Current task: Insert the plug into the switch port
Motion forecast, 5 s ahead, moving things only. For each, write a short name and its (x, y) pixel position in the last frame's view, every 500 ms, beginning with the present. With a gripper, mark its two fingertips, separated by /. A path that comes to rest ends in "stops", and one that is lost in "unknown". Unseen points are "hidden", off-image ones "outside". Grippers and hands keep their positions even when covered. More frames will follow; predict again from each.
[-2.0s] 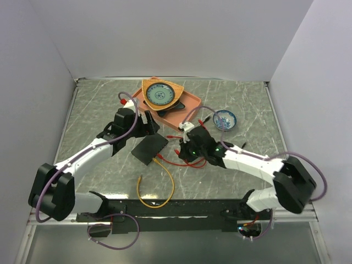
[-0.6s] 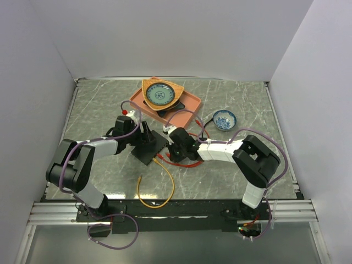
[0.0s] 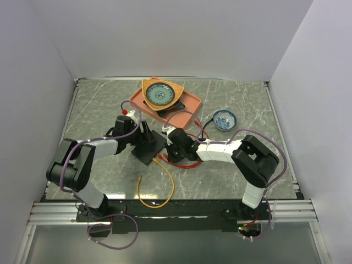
robot's right gripper: (169, 160)/(169, 160) (166, 158)/(166, 158) (166, 158)/(166, 158) (167, 157)/(167, 157) (167, 156)/(167, 156) (166, 156)/(166, 156) stops

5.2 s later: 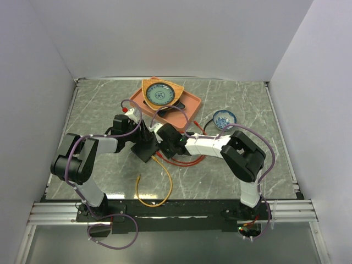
robot's left gripper: (146, 137)/(154, 136) (145, 136)/(153, 136) (145, 135)/(152, 135) (146, 134)/(153, 133) (147, 133)/(153, 133) (147, 133)/(153, 133) (147, 133)/(153, 133) (147, 132)/(154, 132) (147, 132)/(153, 132) (145, 140)/(157, 138) (130, 129)/(146, 125)
robot's right gripper: (165, 154)/(165, 154) (164, 152)/(164, 152) (164, 152)/(164, 152) (163, 151)/(163, 151) (163, 151)/(163, 151) (163, 151)/(163, 151) (163, 150)/(163, 150) (163, 150)/(163, 150) (163, 149)/(163, 149) (151, 146)/(154, 143) (154, 141)/(166, 130)

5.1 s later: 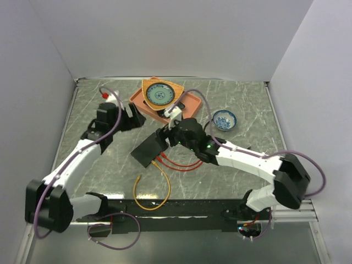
black network cable: (219, 143) (219, 143) (219, 143) (219, 143) (219, 143) (219, 143) (214, 142) (207, 146) (201, 156) (200, 156) (201, 153)
robot's left gripper: (129, 122)/(145, 118) (125, 108)/(139, 101) (128, 127)/(141, 119) stops
robot's right gripper: (155, 138)/(168, 127) (176, 130)/(195, 125) (193, 122)/(208, 125) (198, 126)/(209, 129) (204, 128)/(207, 129) (205, 128)/(205, 128) (210, 114)/(210, 114) (187, 140)/(187, 140) (176, 156)/(191, 147) (169, 153)/(180, 149) (174, 152)/(174, 152)

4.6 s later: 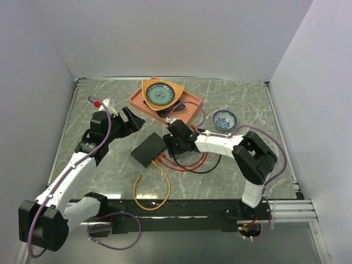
black network cable: (200, 156) (201, 153) (200, 151) (196, 151) (194, 151) (194, 152) (192, 148) (190, 142) (189, 140) stops
robot's left gripper: (130, 127)/(144, 120) (129, 127)/(143, 121) (135, 125)/(148, 121) (157, 129)/(163, 134) (174, 137)/(176, 145) (178, 140)/(178, 141) (177, 137)/(178, 137) (173, 125)/(173, 126) stops
robot's right gripper: (169, 154)/(179, 150) (174, 152)/(174, 152) (179, 145)/(179, 145) (181, 150)/(181, 150) (181, 151)/(181, 151) (181, 151)/(181, 151) (182, 153)/(187, 146) (178, 144)/(192, 131) (176, 135)/(190, 125) (173, 135)/(180, 130) (174, 133)/(177, 130)

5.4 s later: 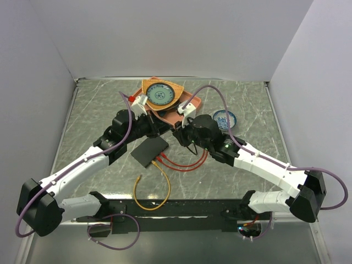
black network cable: (187, 140) (185, 141) (198, 141) (212, 145) (213, 153) (209, 156) (205, 157) (202, 156) stops
robot's left gripper: (172, 126)/(172, 126) (171, 125)/(171, 125) (154, 121)/(167, 118) (141, 121)/(156, 116) (136, 125)/(152, 122) (137, 133)/(153, 129) (142, 135)/(157, 132) (142, 139)/(155, 136) (146, 138)/(156, 136) stops
robot's right gripper: (173, 133)/(176, 131) (173, 132)/(174, 132) (191, 126)/(192, 126) (212, 125)/(213, 125) (190, 153)/(191, 152) (183, 153)/(184, 152) (175, 155)/(176, 154) (171, 155)/(172, 155) stops

